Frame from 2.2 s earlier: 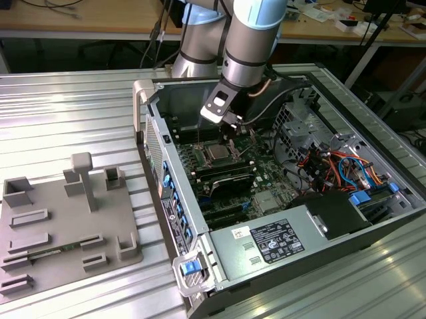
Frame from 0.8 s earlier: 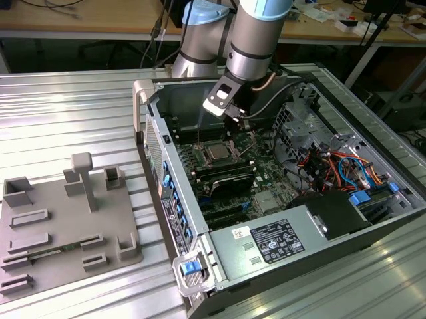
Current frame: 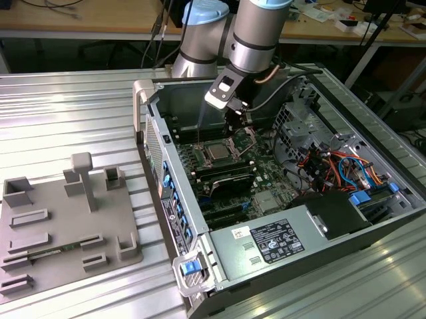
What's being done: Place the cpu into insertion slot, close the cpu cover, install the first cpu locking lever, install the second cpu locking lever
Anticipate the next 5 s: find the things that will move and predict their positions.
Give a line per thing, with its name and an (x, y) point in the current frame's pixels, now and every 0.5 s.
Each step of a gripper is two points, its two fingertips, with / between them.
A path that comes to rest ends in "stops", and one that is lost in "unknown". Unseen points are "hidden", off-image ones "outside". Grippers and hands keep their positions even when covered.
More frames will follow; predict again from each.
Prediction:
gripper: (231, 131)/(230, 131) (232, 131)/(232, 131) (237, 130)/(237, 130) (238, 130)/(238, 130) (239, 129)/(239, 129) (240, 126)/(240, 126) (240, 126)/(240, 126) (241, 126)/(240, 126) (243, 126)/(243, 125) (246, 125)/(245, 125) (249, 125)/(248, 124)

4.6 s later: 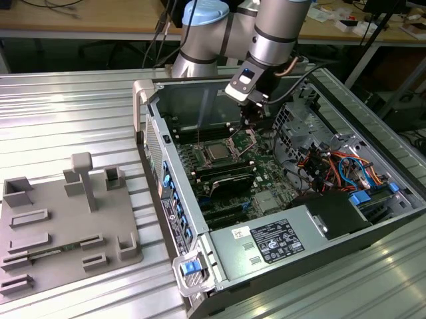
gripper: (246, 125)/(246, 125) (249, 125)/(249, 124) (253, 124)/(253, 124) (254, 124)/(254, 124) (254, 124)/(254, 124) (254, 124)/(254, 124) (255, 124)/(255, 123) (260, 123)/(260, 122) (262, 123)/(262, 123) (261, 127)/(261, 127) (259, 130)/(259, 130)

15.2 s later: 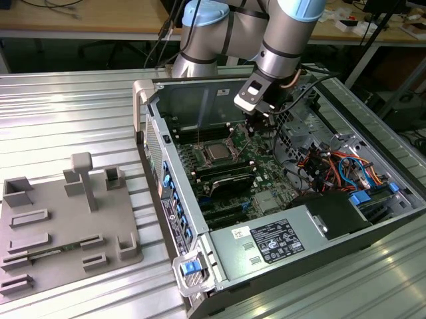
metal CPU socket cover: (239, 139) (239, 139) (238, 139) (238, 138) (238, 138) (237, 138) (237, 138) (236, 138) (235, 138) (230, 142) (222, 148)

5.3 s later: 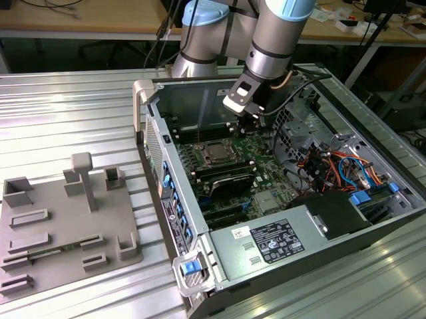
gripper: (242, 133)/(242, 133) (241, 133)/(241, 133) (237, 134)/(237, 134) (234, 136)/(234, 135) (232, 136)/(232, 136) (231, 137)/(231, 136) (231, 137)/(231, 136) (230, 137)/(230, 137) (228, 137)/(228, 137) (224, 140)/(224, 139) (215, 145)/(215, 145)

